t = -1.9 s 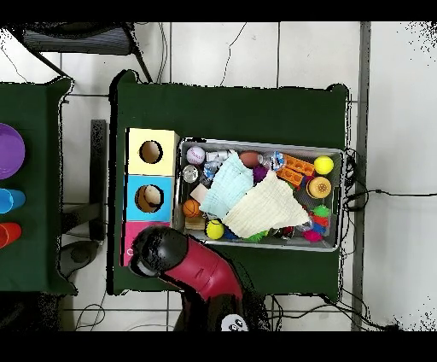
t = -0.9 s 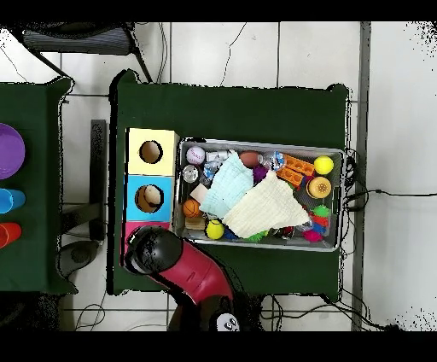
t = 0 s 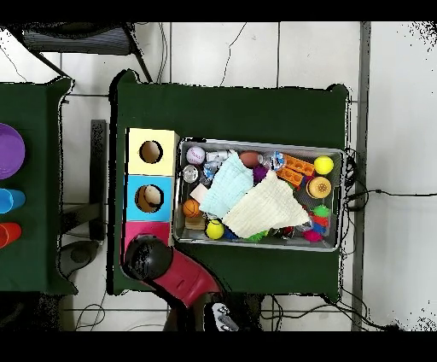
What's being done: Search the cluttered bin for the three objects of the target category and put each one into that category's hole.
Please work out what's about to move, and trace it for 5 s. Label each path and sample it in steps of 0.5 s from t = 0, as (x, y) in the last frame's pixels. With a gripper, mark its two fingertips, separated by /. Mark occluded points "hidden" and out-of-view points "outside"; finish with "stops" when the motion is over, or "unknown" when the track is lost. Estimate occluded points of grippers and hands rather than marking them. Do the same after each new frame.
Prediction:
gripper: (146, 250)/(146, 250) (144, 251)/(144, 251) (147, 257)/(147, 257) (154, 249)/(154, 249) (163, 230)/(163, 230) (179, 216)/(185, 219) (196, 206)/(209, 213) (221, 193)/(234, 199) (233, 198)/(246, 203) (241, 208)/(254, 212) (244, 207)/(255, 210)

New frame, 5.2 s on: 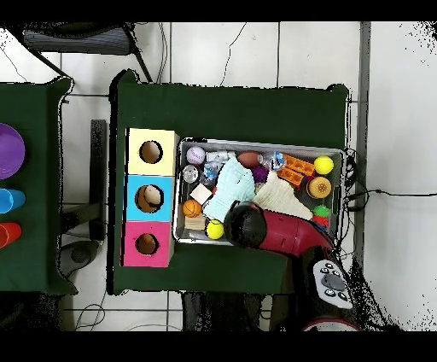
light blue cloth: (231, 193) (231, 193) (236, 197) (241, 202) (246, 202) (252, 193) (258, 187) (270, 183) (281, 179) (287, 175) (286, 174)
cream cloth: (273, 206) (273, 206) (273, 208) (269, 212) (266, 214) hidden hidden (282, 191) (292, 187) (295, 183) (295, 181)
gripper: (248, 208)/(252, 209) (249, 209)/(249, 209) (251, 216)/(251, 216) (254, 223)/(254, 223) (260, 219)/(260, 219) (266, 211)/(266, 211) (277, 208)/(277, 208) (289, 204)/(289, 204) (302, 199)/(302, 199) (303, 188)/(303, 188) (303, 188)/(303, 188)

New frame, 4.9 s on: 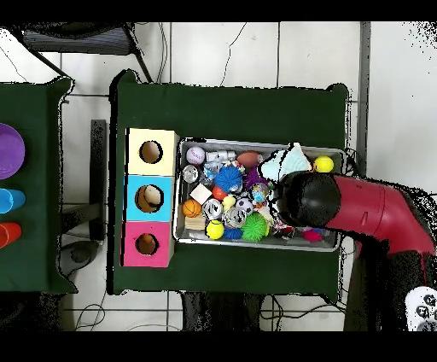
gripper: (302, 187)/(302, 187) (302, 191)/(307, 192) (298, 189)/(314, 192) (296, 186)/(312, 189) (281, 184)/(298, 188) (254, 173)/(270, 176) (237, 159)/(252, 161) (226, 163)/(240, 165) (222, 165)/(236, 167) (221, 169)/(235, 170) (221, 173)/(235, 173)

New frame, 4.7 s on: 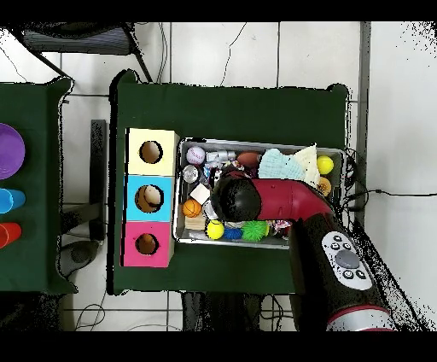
gripper: (221, 170)/(235, 171) (224, 175)/(238, 175) (230, 176)/(243, 176) (231, 176)/(244, 176) (229, 180)/(242, 180) (228, 191)/(240, 192) (230, 197)/(243, 198) (231, 197)/(244, 198) (234, 198)/(246, 200) (232, 199)/(244, 201) (227, 203)/(239, 206)

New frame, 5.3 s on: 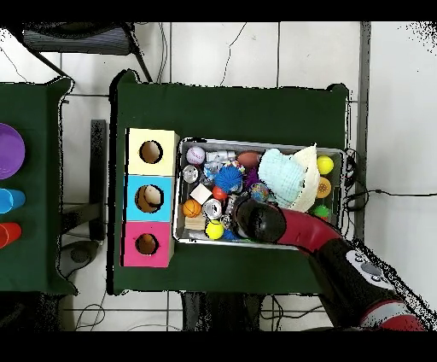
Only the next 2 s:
gripper: (224, 201)/(236, 204) (220, 200)/(231, 203) (222, 204)/(234, 205) (226, 210)/(238, 211) (229, 214)/(242, 215)

